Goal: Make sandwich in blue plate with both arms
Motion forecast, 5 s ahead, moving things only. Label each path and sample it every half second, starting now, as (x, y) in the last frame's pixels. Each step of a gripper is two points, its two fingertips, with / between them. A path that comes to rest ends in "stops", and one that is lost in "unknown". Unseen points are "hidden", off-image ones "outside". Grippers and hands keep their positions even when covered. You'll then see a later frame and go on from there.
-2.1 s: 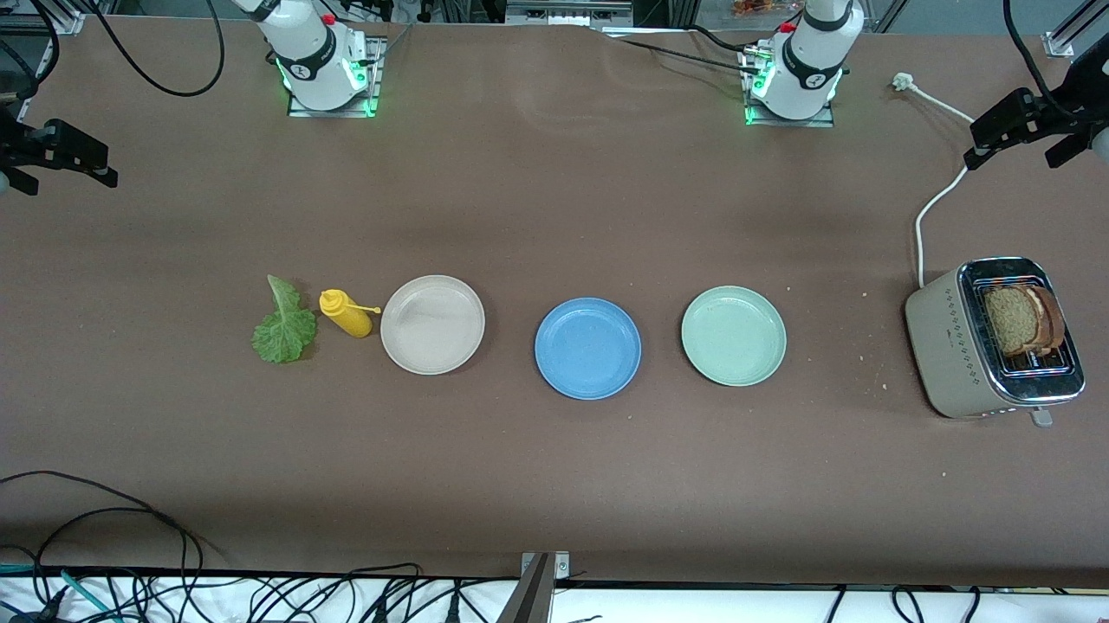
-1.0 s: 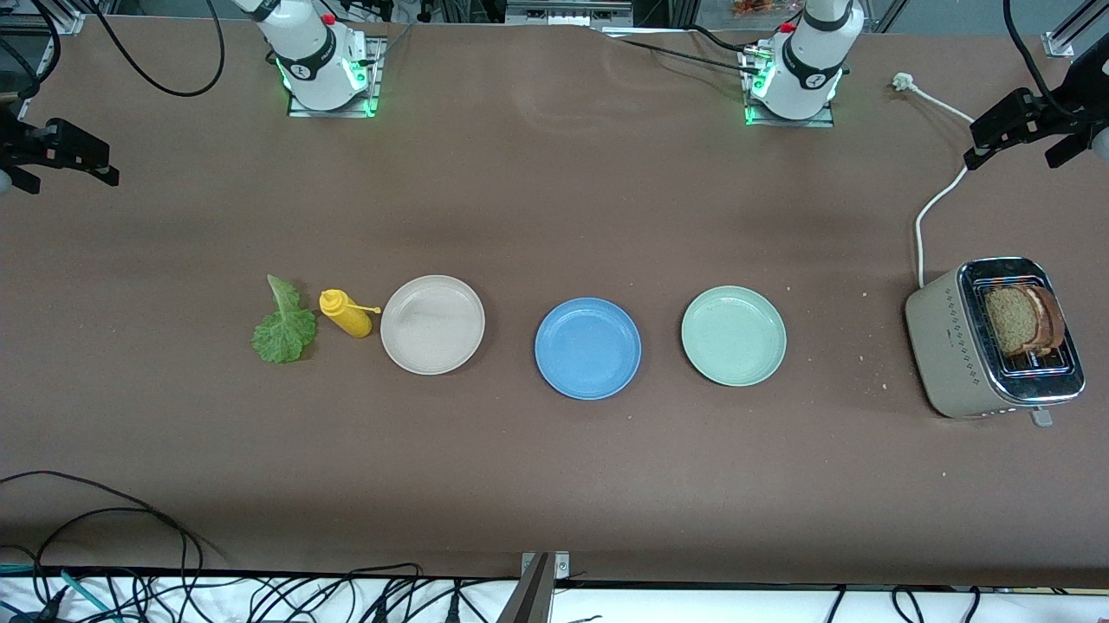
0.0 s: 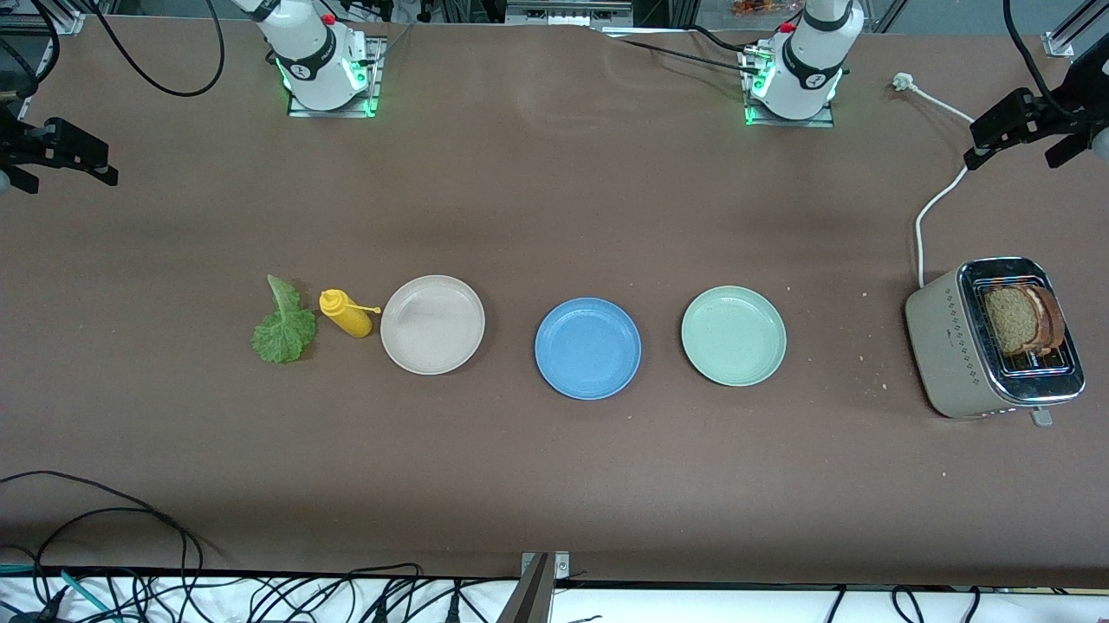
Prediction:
robot's left gripper: (970, 162)/(1046, 160) (971, 162)/(1047, 160) (971, 162)/(1047, 160) (971, 162)/(1047, 160) (971, 162)/(1047, 160) (971, 162)/(1047, 160) (971, 162)/(1047, 160) (976, 174)/(1050, 170) (988, 204)/(1057, 196) (990, 247)/(1059, 235) (996, 263)/(1060, 251)

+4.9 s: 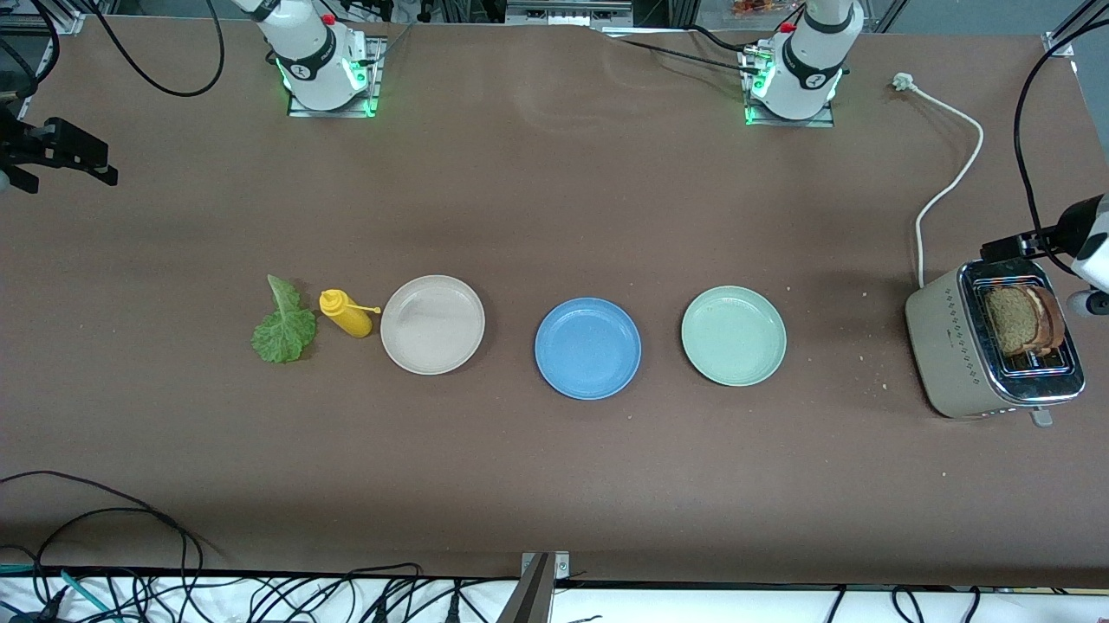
light brown bread slice: (1012, 322) (1012, 322) (1012, 322) (1012, 322) (1012, 322) (1012, 322) (1021, 310) (1035, 291) (1049, 273) (988, 284) (890, 302)
robot's left gripper: (987, 255)/(1053, 243) (993, 292)/(1054, 284) (978, 308)/(1036, 301) (987, 305)/(1045, 300) (988, 312)/(1044, 308) (986, 315)/(1037, 312) (996, 315)/(1012, 314) (1013, 310)/(1022, 309) (1068, 256)/(1075, 256) (1030, 263)/(1037, 263) (920, 287)/(926, 287)

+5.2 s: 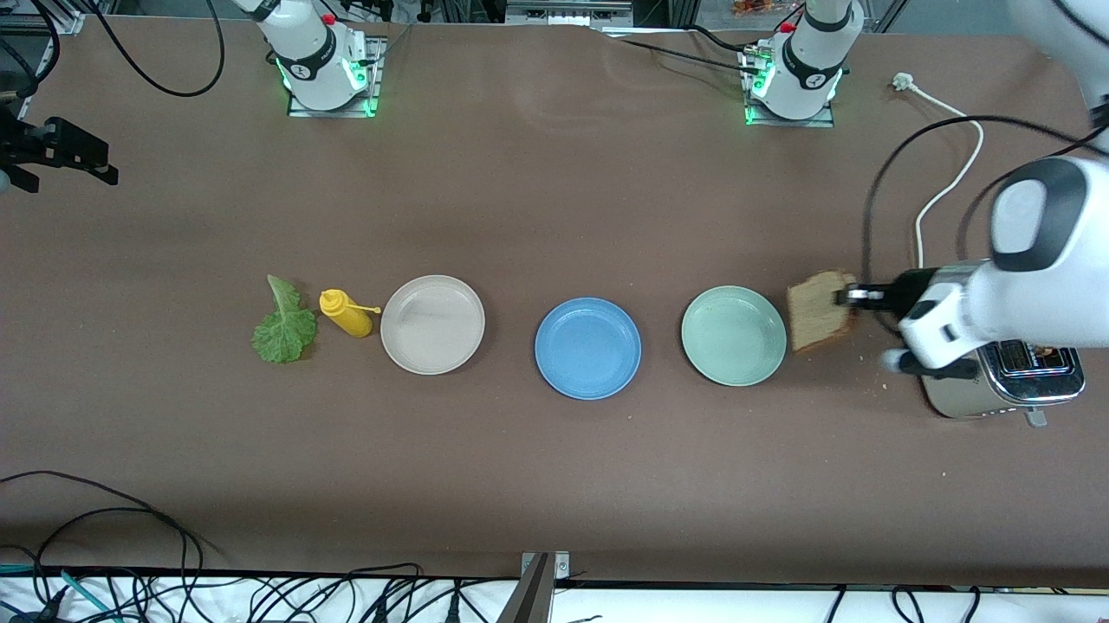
light brown bread slice: (821, 311) (665, 322) (594, 339) (579, 344) (574, 346) (580, 345) (589, 347) stops
robot's left gripper: (841, 296)/(846, 297) (669, 311)/(673, 310) (604, 331)/(608, 330) (594, 335)/(598, 334) (582, 333)/(585, 333) (585, 334)/(594, 334) (617, 359)/(650, 356) (686, 372)/(721, 363) (771, 345)/(820, 345) (858, 295)/(917, 295) (927, 219)/(1000, 219)
robot's right gripper: (39, 185)/(112, 178) (39, 185)/(112, 178) (39, 185)/(112, 178) (39, 185)/(112, 178) (39, 185)/(112, 178) (38, 185)/(111, 178) (38, 185)/(111, 178) (38, 185)/(111, 178) (50, 190)/(121, 183) (130, 235)/(191, 223) (205, 285)/(255, 275)

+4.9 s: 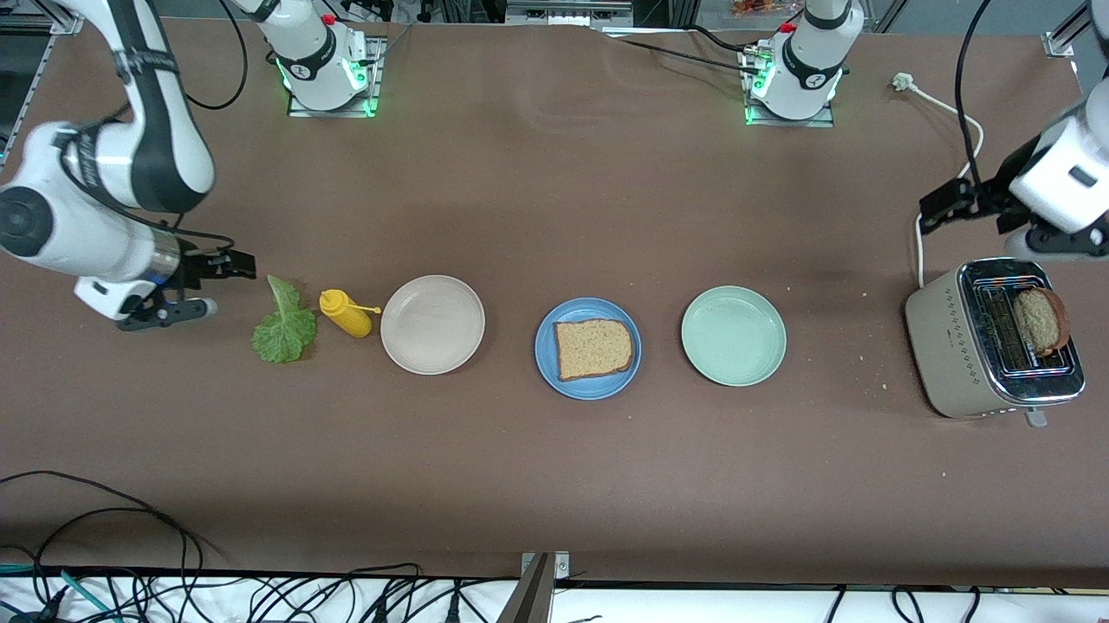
green lettuce leaf: (284, 325) (285, 327) (283, 334) (273, 341) (260, 337) (379, 312) (517, 327) (580, 327) stops
robot's left gripper: (924, 227)/(996, 227) (944, 202)/(1019, 200) (945, 199)/(1021, 197) (971, 196)/(1048, 192) stops
robot's right gripper: (198, 284)/(249, 274) (250, 301)/(292, 293) (274, 305)/(285, 303) (259, 314)/(261, 313) (255, 294)/(257, 293) (381, 260)/(384, 261) (524, 288)/(526, 288) (582, 294)/(587, 293) (564, 313)/(602, 304) (515, 307)/(565, 299) (382, 294)/(437, 286)

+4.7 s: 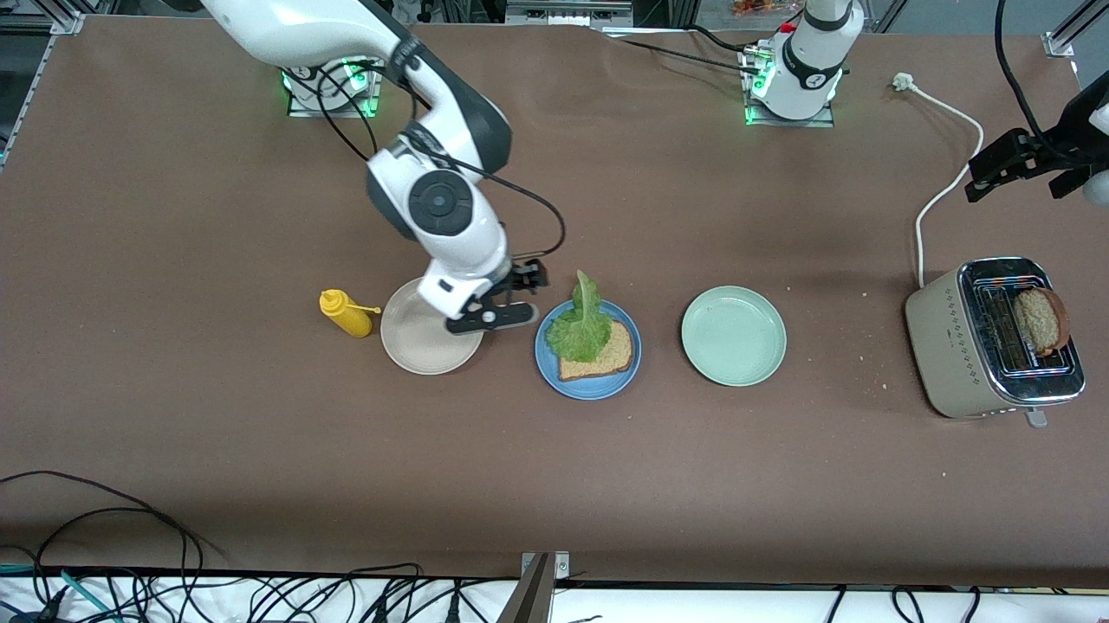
yellow mustard bottle: (347, 313) (347, 313) (347, 313) (347, 313) (347, 313) (347, 313) (347, 313) (347, 313) (341, 313) (341, 327) (372, 322)
robot's right gripper: (480, 300)/(531, 292) (339, 292)/(396, 280) (222, 274)/(279, 252) (225, 288)/(258, 251) (281, 320)/(293, 275) (325, 324)/(326, 276) (337, 324)/(336, 277) (352, 326)/(351, 283) (360, 313)/(359, 302) (355, 325)/(354, 317) (361, 326)/(362, 320)

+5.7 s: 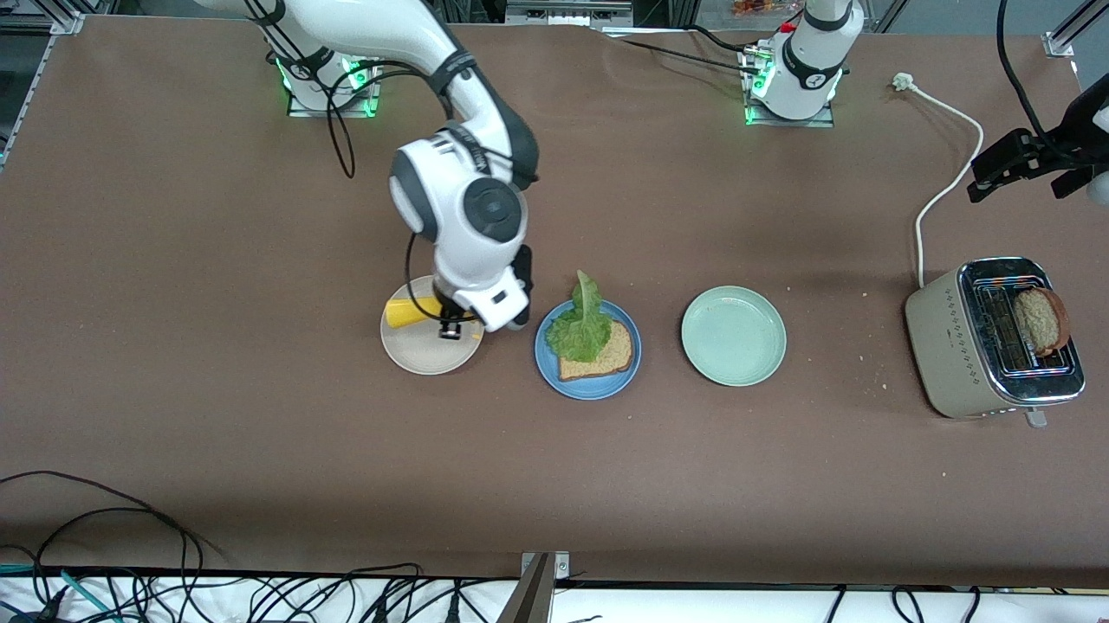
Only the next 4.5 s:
yellow mustard bottle: (421, 310) (470, 310) (473, 308) (431, 313) (385, 318) (341, 323) (343, 318) (342, 312) (340, 306) (338, 301)
robot's left gripper: (974, 194)/(1052, 190) (974, 194)/(1052, 190) (974, 194)/(1052, 190) (977, 195)/(1055, 191) (1008, 244)/(1079, 233) (1016, 293)/(1084, 280) (1049, 312)/outside (1034, 323)/(1093, 314) (1033, 321)/(1083, 313) (1046, 319)/(1056, 317)
robot's right gripper: (445, 320)/(445, 314) (484, 323)/(483, 318) (488, 321)/(487, 316) (462, 322)/(462, 316) (401, 333)/(401, 327) (358, 324)/(357, 318) (362, 313)/(361, 308) (363, 299)/(361, 294) (361, 304)/(355, 288) (353, 322)/(339, 279)

